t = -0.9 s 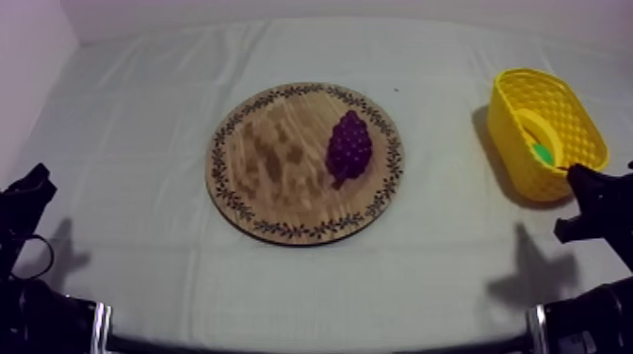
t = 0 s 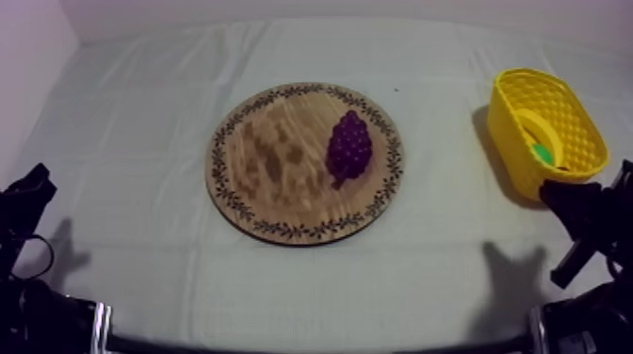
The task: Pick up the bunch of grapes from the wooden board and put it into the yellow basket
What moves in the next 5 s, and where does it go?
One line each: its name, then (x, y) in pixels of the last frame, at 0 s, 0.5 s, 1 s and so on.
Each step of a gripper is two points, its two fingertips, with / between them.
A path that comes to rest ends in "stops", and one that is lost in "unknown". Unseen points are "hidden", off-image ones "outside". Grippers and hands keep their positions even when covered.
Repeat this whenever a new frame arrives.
purple bunch of grapes: (349, 148) (349, 148) (349, 148) (349, 148) (349, 148) (349, 148) (349, 148) (349, 148) (349, 148) (362, 116) (409, 54)
robot's right gripper: (549, 190)/(550, 189) (542, 133)/(543, 132) (478, 43)/(479, 43) (405, 61)/(406, 61) (372, 64)/(413, 59) (354, 86)/(420, 80) (340, 131)/(403, 121) (334, 149)/(391, 138) (332, 153)/(375, 144) (338, 122)/(383, 113) (382, 51)/(429, 42)

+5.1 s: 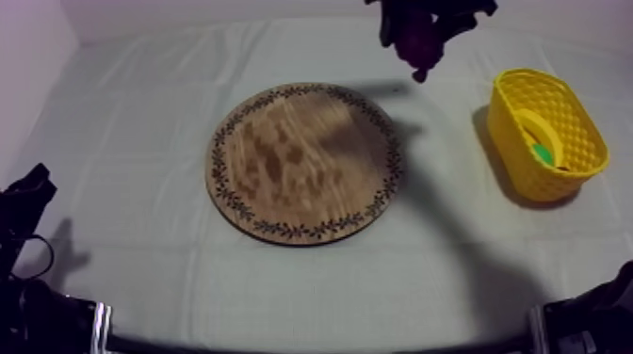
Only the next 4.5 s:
purple bunch of grapes: (418, 42) (510, 36) (589, 52) (589, 97) (563, 133) (542, 146) stops
robot's right gripper: (394, 44)/(440, 36) (482, 33)/(525, 29) (565, 45)/(601, 45) (567, 93)/(603, 90) (545, 135)/(584, 130) (550, 107)/(588, 104) (586, 88)/(594, 88) (601, 117)/(602, 117) (581, 162)/(582, 162) (576, 176)/(577, 176)

